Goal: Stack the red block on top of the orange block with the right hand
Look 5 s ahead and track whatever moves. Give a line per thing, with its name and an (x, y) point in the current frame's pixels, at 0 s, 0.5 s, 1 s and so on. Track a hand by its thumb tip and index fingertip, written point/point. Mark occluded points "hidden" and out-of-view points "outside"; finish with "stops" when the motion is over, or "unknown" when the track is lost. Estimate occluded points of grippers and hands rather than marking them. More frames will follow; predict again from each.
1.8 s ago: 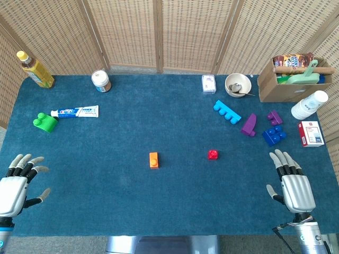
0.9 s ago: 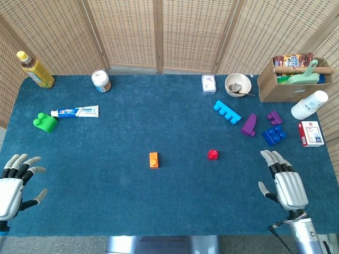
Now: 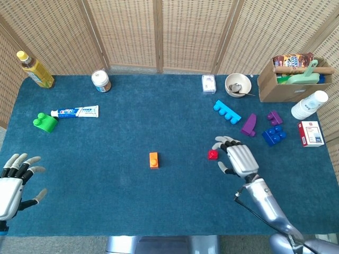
red block: (212, 155) (212, 155) (212, 155) (212, 155) (213, 156) (210, 157) (198, 155) (184, 154) (170, 156) (155, 160) (149, 158)
left robot hand: (46, 189)/(45, 170) (46, 189)/(45, 169) (46, 188)/(45, 168) (45, 188)/(44, 168) (43, 188)/(42, 168) (44, 187)/(43, 167) (43, 187)/(42, 167) (42, 187)/(41, 167) (40, 187)/(38, 168) (36, 188)/(34, 169) (37, 188)/(35, 169)
right robot hand: (219, 162)/(213, 148) (213, 162)/(206, 145) (214, 162)/(207, 145) (215, 162)/(209, 149) (215, 161)/(210, 152) (211, 161)/(207, 152) (199, 160)/(195, 150) (186, 158)/(181, 149) (172, 161)/(166, 151) (157, 165)/(150, 156) (153, 162)/(144, 154)

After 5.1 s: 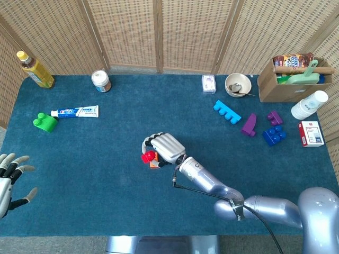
red block: (148, 157) (150, 159) (154, 160) (157, 161) (156, 160) (155, 161) (155, 161) (156, 161) (157, 161) (157, 160) (155, 160)
right robot hand: (152, 161)/(144, 153) (154, 164)/(145, 156) (158, 164)/(149, 157) (161, 164)/(151, 157) (160, 164)/(151, 157) (160, 164)/(150, 158) (160, 164)/(150, 158) (160, 164)/(150, 158) (162, 164)/(150, 155) (162, 163)/(148, 150) (168, 157)/(152, 142)

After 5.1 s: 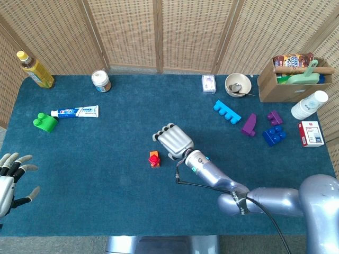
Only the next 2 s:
left robot hand: (39, 187)/(38, 168) (41, 187)/(40, 168) (43, 188)/(42, 169) (47, 193)/(46, 174) (47, 197)/(47, 178)
right robot hand: (169, 155)/(154, 140) (185, 138)/(177, 125) (221, 129)/(219, 116) (257, 152)/(256, 139) (275, 167)/(275, 154)

